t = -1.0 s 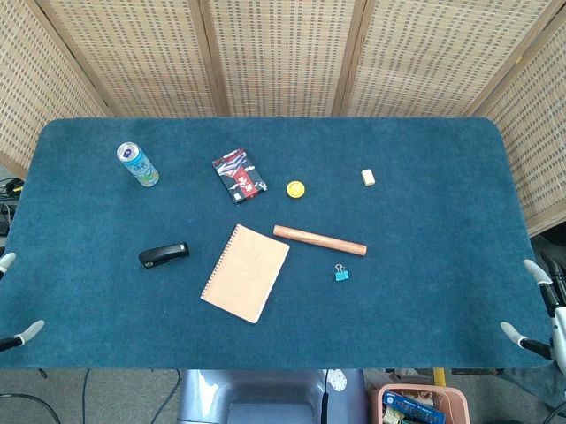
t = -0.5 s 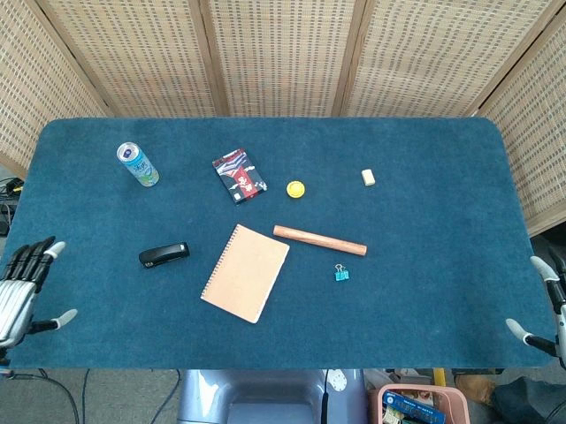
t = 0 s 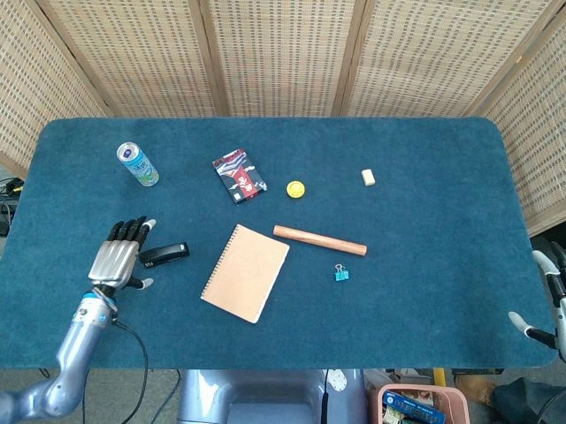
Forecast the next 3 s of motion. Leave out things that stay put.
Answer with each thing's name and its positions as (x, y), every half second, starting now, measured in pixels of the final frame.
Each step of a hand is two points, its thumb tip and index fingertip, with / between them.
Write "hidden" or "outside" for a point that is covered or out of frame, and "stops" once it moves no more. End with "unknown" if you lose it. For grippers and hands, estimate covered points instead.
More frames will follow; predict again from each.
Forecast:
black stapler: (164, 255) (164, 255) (165, 255) (181, 255) (222, 270) (248, 279) (251, 281)
left robot hand: (151, 281)/(155, 221) (179, 268)/(176, 232) (177, 260)/(174, 233) (192, 262)/(195, 236) (235, 277)/(248, 264) (261, 284)/(277, 273) (264, 275)/(287, 260)
right robot hand: (510, 314)/(534, 252) (516, 309)/(542, 248) (517, 309)/(543, 248) (519, 309)/(547, 248) (523, 309)/(552, 248) (528, 308)/(559, 247) (524, 309)/(554, 248)

